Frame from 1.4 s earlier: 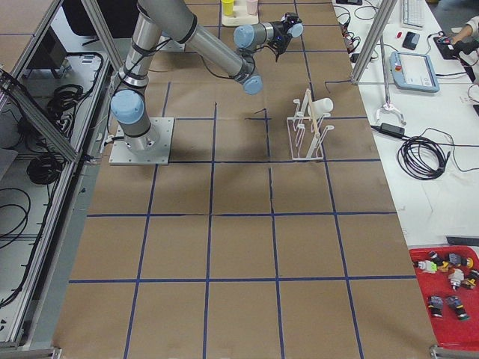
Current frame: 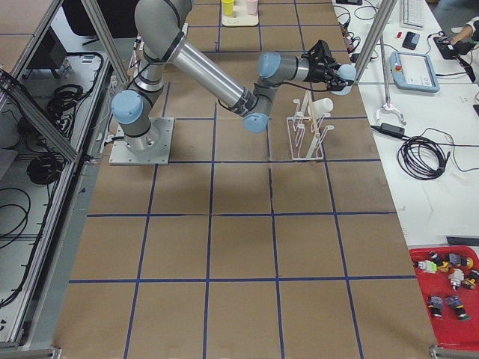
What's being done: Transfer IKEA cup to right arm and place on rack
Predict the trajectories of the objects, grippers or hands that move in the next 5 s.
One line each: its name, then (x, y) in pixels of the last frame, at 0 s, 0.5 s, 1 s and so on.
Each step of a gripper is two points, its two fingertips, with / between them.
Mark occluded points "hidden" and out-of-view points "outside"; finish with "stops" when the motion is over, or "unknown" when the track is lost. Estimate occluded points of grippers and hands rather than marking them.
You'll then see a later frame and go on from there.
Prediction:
light blue cup: (344, 79) (346, 107) (344, 120) (338, 122) (333, 125) (330, 130) (327, 134) stops
robot's right gripper: (348, 71)/(353, 84) (353, 105)/(357, 118) (346, 111)/(350, 124) (341, 114)/(345, 127) (337, 116)/(341, 129) (336, 113)/(340, 131) (337, 103)/(342, 122) (334, 83)/(338, 101) (316, 60)/(318, 76) (279, 44)/(279, 59) (259, 36)/(259, 51)

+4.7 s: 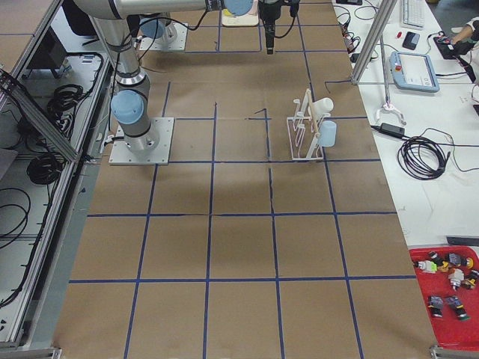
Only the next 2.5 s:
robot's right gripper: (271, 39)/(270, 54) (257, 37)/(256, 52) (254, 41)/(253, 56) stops

